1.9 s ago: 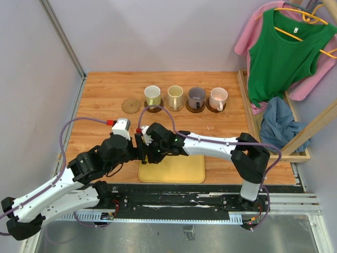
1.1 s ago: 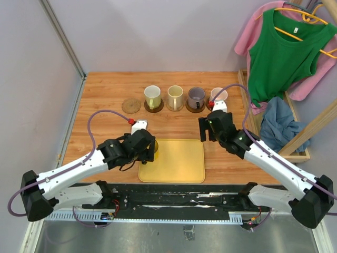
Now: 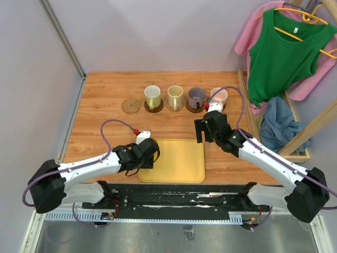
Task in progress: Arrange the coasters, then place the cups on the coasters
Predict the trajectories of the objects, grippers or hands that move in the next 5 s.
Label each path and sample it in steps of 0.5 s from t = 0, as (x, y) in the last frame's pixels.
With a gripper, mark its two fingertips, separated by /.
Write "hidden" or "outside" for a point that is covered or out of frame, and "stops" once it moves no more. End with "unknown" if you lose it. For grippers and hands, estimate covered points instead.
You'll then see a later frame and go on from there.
yellow glass mug: (151, 150) (151, 150) (151, 150) (151, 150) (150, 143) (144, 127) (132, 108) (126, 100) (130, 100) stops
robot's left gripper: (141, 162)/(151, 162) (144, 161)/(151, 162) (145, 162)/(150, 162) (146, 161)/(149, 161) (147, 158)/(149, 158) (140, 140)/(143, 140) (126, 125)/(129, 125) (125, 111)/(127, 111) (128, 116)/(131, 115) stops

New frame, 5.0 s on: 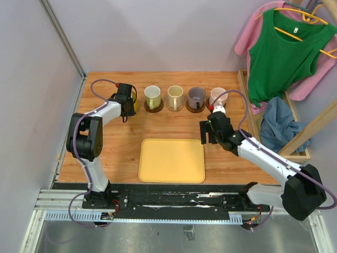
robot's left gripper: (128, 114)/(131, 114) (129, 114)/(131, 114) (129, 113)/(132, 113) (125, 112)/(134, 111) (123, 113)/(134, 112) (120, 114)/(132, 112) (118, 116)/(130, 114) (116, 116)/(128, 114) (111, 119)/(126, 116) (102, 113)/(120, 106) (100, 122)/(117, 114)
robot's right gripper: (204, 137)/(220, 134) (203, 138)/(219, 136) (201, 138)/(217, 136) (201, 139)/(216, 136) (200, 139)/(216, 137) (200, 139)/(216, 137) (199, 139)/(215, 137) (199, 139)/(215, 137) (201, 137)/(218, 135) (231, 129)/(250, 134) (248, 133)/(267, 142)

